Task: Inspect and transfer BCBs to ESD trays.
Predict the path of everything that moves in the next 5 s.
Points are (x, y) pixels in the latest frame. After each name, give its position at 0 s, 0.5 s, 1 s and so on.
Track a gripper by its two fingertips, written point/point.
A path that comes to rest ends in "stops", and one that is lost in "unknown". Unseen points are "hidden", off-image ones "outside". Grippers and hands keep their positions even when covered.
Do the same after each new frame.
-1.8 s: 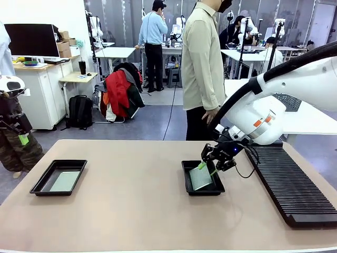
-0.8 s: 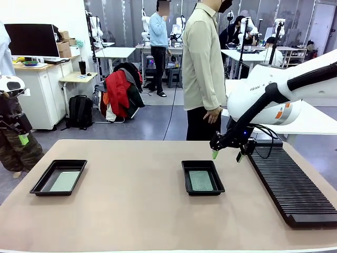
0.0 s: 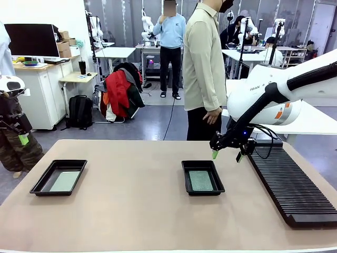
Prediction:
robot's left gripper: (24, 144)/outside (24, 144)/outside (25, 144)/outside (44, 127)/(16, 126) (96, 122)/(68, 122) (134, 132)/(108, 134) (162, 140)/(138, 142) (178, 150)/(155, 150) (190, 158)/(167, 159) (196, 166)/(174, 167) (196, 174)/(174, 175)
robot's right gripper: (236, 161)/(214, 157) (236, 161)/(214, 157) (237, 161)/(215, 157) (249, 159)/(228, 151) (262, 163)/(245, 152) (263, 164)/(250, 152) (263, 168)/(251, 156) stops

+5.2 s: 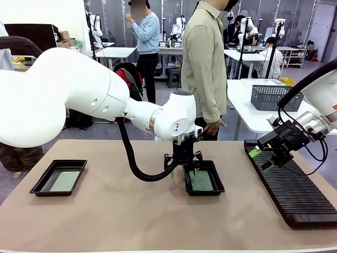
green circuit board: (201, 180) (201, 180) (200, 180) (199, 181) (199, 181) (199, 181) (199, 181) (190, 177) (174, 175) (158, 174) (132, 177)
black plastic tray: (203, 178) (203, 178) (202, 178) (201, 178) (200, 178) (200, 178) (200, 178) (192, 175) (175, 173) (158, 171) (130, 174)
robot's left gripper: (195, 175)/(174, 176) (191, 176)/(174, 177) (188, 176)/(177, 177) (185, 177)/(181, 177) (184, 177)/(183, 177) (183, 177)/(183, 177) (183, 176)/(183, 176) (181, 171)/(180, 171) (169, 171)/(168, 171) (146, 167)/(145, 167) (119, 171)/(118, 171)

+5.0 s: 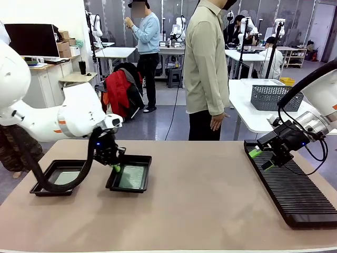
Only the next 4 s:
green circuit board: (132, 177) (115, 179) (110, 181) stops
black plastic tray: (130, 174) (112, 176) (107, 178) stops
robot's left gripper: (119, 171)/(118, 171) (102, 173)/(101, 173) (96, 176)/(95, 176) (95, 177)/(94, 177) (97, 176)/(92, 177) (96, 169)/(80, 171) (88, 161)/(66, 161) (85, 155)/(60, 154) (85, 155)/(59, 154)

